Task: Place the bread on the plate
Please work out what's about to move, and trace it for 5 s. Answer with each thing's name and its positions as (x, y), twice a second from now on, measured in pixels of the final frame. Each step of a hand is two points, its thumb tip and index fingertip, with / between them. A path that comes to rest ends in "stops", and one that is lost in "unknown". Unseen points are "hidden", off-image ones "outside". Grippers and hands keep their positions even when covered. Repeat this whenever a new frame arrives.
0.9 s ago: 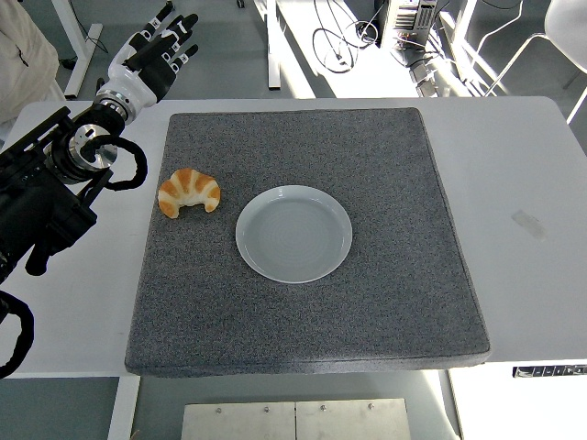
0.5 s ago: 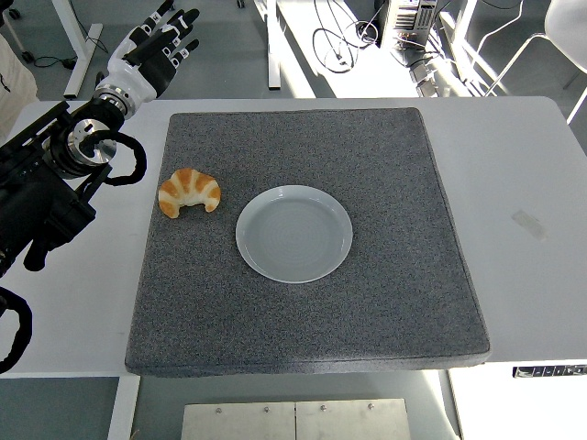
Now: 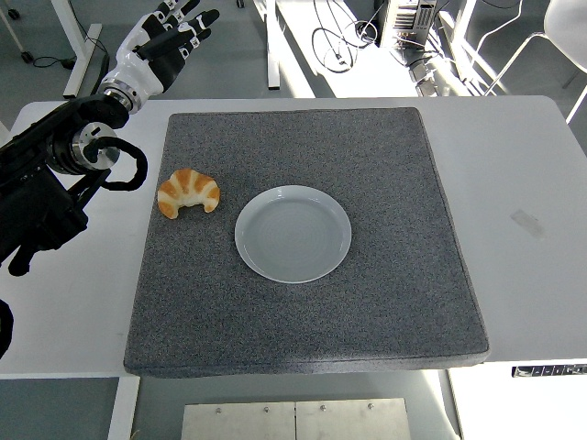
golden croissant: (189, 191) (189, 191) (189, 191) (189, 191) (189, 191) (189, 191) (190, 191) (192, 184) (203, 147) (227, 87) (295, 69)
white and black robot hand: (218, 13)/(186, 0) (228, 60)/(197, 1) (186, 153)/(205, 73) (156, 195)/(184, 124) (163, 214)/(191, 146) (177, 214)/(204, 149) (182, 214)/(208, 152) (187, 200)/(206, 161) (199, 161)/(217, 126) (222, 104)/(242, 63) (288, 86)/(313, 45)

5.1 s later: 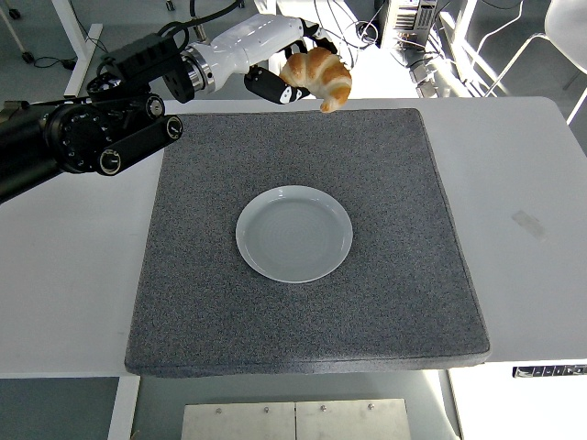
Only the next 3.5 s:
golden croissant: (317, 76) (352, 132) (337, 186) (313, 224) stops
white and black robot hand: (309, 93)/(336, 51) (340, 144)/(374, 112) (324, 193)/(360, 171) (300, 230)/(336, 214) (301, 229)/(338, 211) (316, 206)/(383, 153) (326, 126)/(371, 70) (287, 55)/(266, 20)

